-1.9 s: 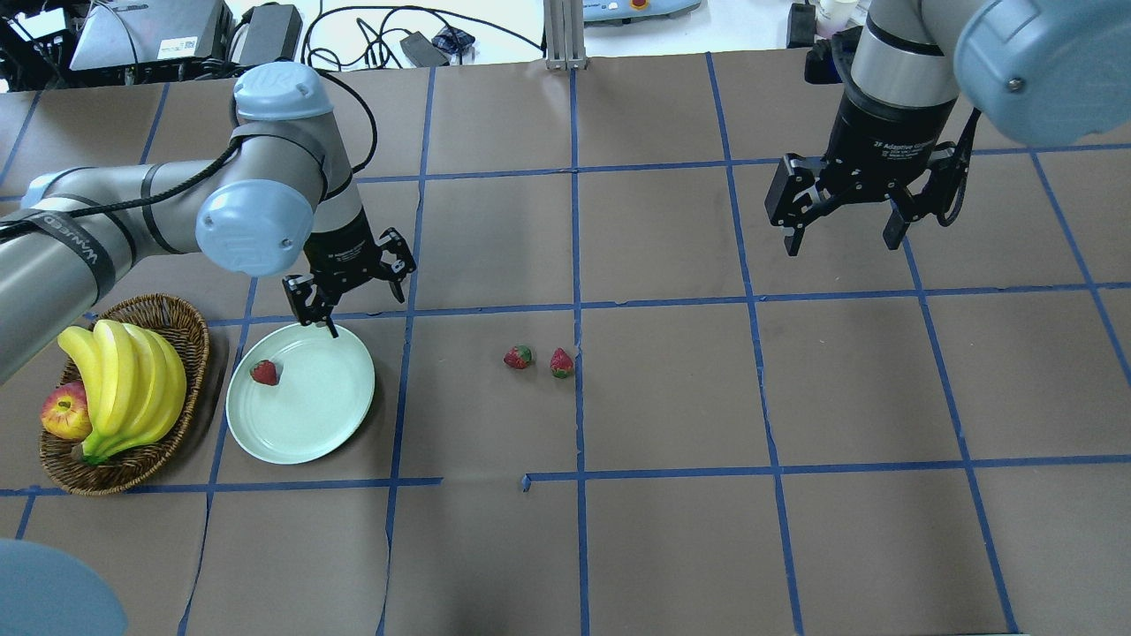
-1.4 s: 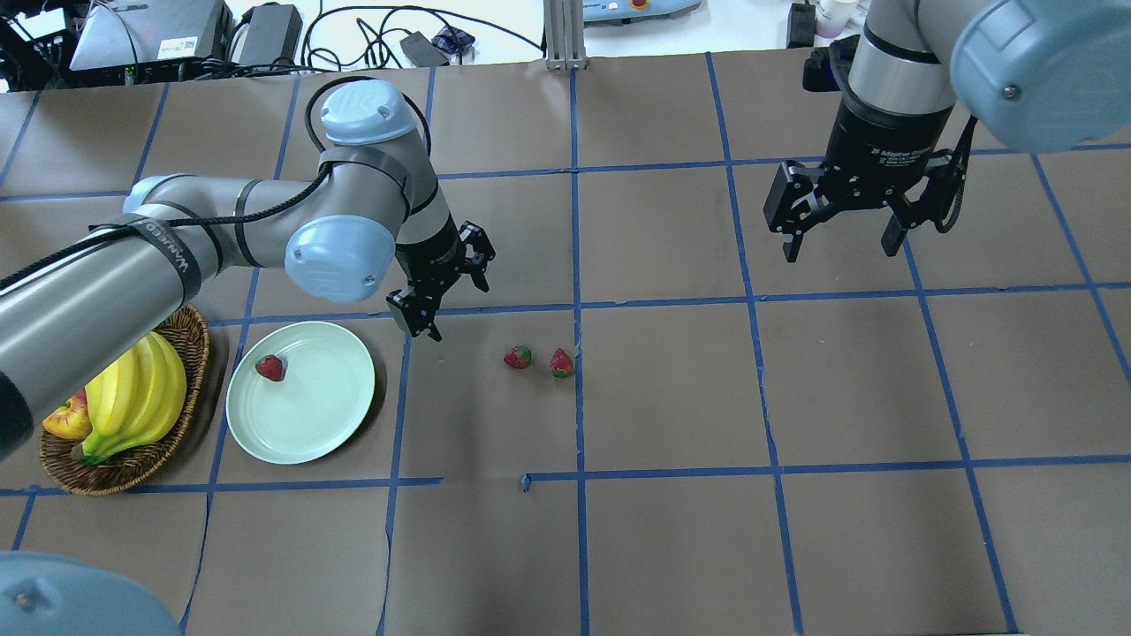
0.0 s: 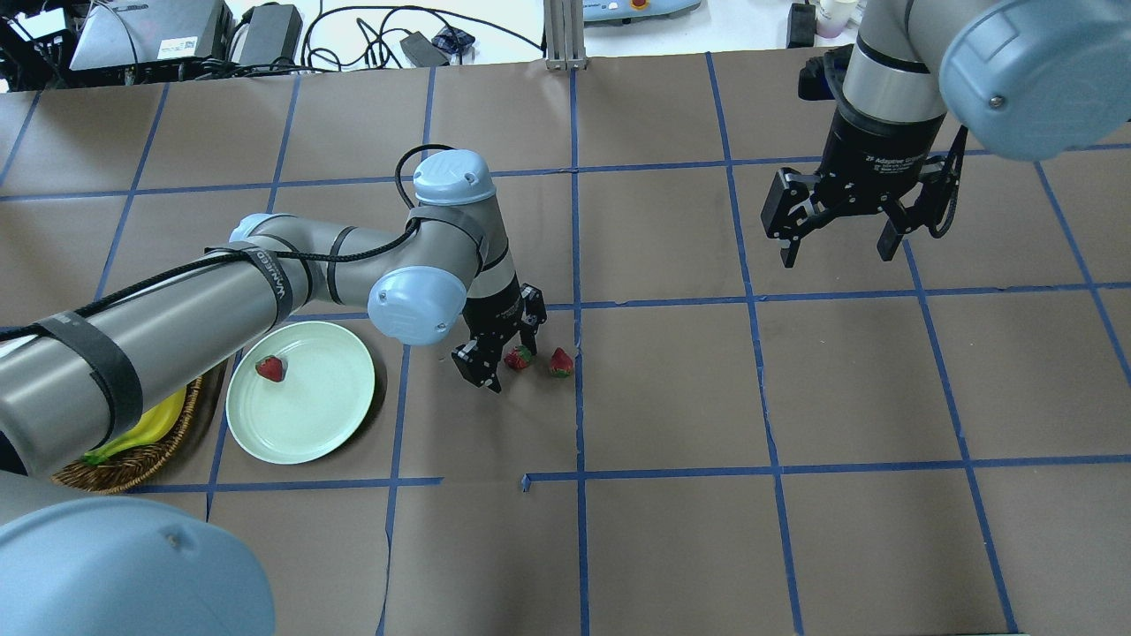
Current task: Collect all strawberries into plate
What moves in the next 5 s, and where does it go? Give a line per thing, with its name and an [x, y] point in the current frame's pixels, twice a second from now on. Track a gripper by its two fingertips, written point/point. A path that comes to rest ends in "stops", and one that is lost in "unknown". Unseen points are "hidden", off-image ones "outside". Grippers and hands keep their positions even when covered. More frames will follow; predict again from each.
red strawberry: [518, 357] [488, 352] [444, 337] [380, 351] [316, 365] [290, 371] stops
robot's left gripper: [494, 388]/[529, 350] [503, 375]/[518, 360] [430, 347]/[450, 334] [316, 362]/[342, 356] [277, 369]/[336, 360] [309, 329]/[378, 316] [411, 326]/[476, 309] [491, 337]/[552, 317] [519, 359]/[577, 342] [532, 373]/[582, 359] [546, 371]/[572, 365]

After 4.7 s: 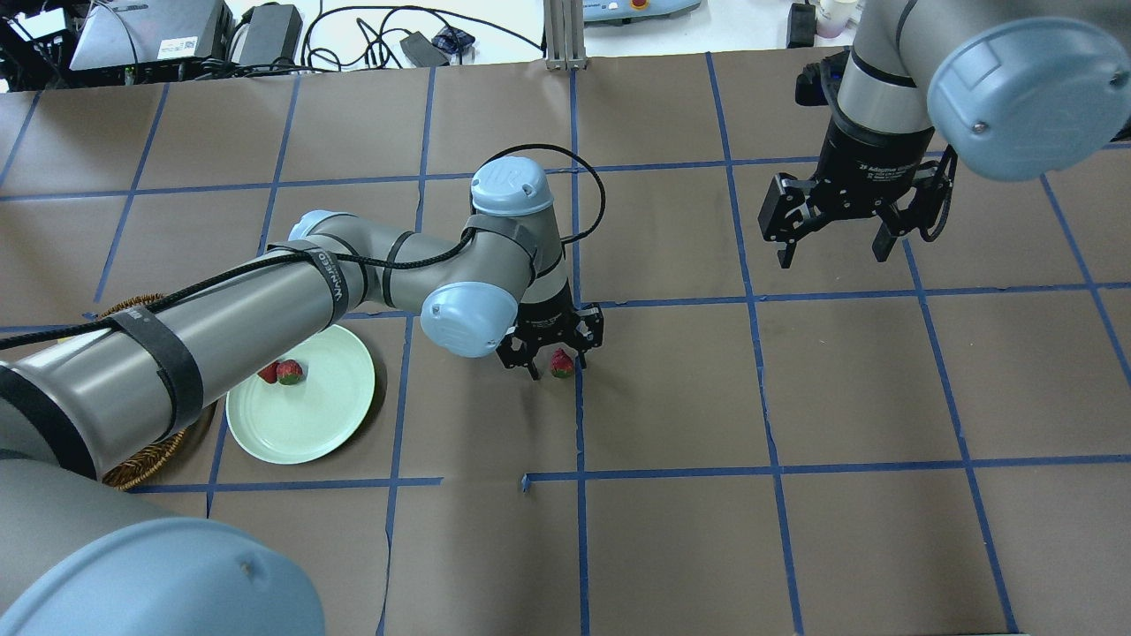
red strawberry: [560, 362] [553, 356] [526, 333] [418, 326] [340, 350] [305, 367] [270, 383] [258, 389] stops
robot's left gripper: [536, 374]/[580, 362] [548, 368]/[571, 363] [519, 343]/[543, 339] [401, 333]/[425, 334] [335, 357]/[358, 364] [311, 343]/[369, 362] [306, 281]/[375, 291] [278, 229]/[358, 237] [253, 230]/[344, 232] [252, 267]/[348, 273] [289, 279]/[379, 282]
robot's right gripper: [787, 261]/[874, 255] [786, 262]/[873, 256] [786, 262]/[873, 256] [786, 262]/[873, 255] [786, 261]/[873, 255] [786, 260]/[873, 254] [784, 259]/[871, 253] [769, 225]/[860, 219] [746, 211]/[839, 204] stops

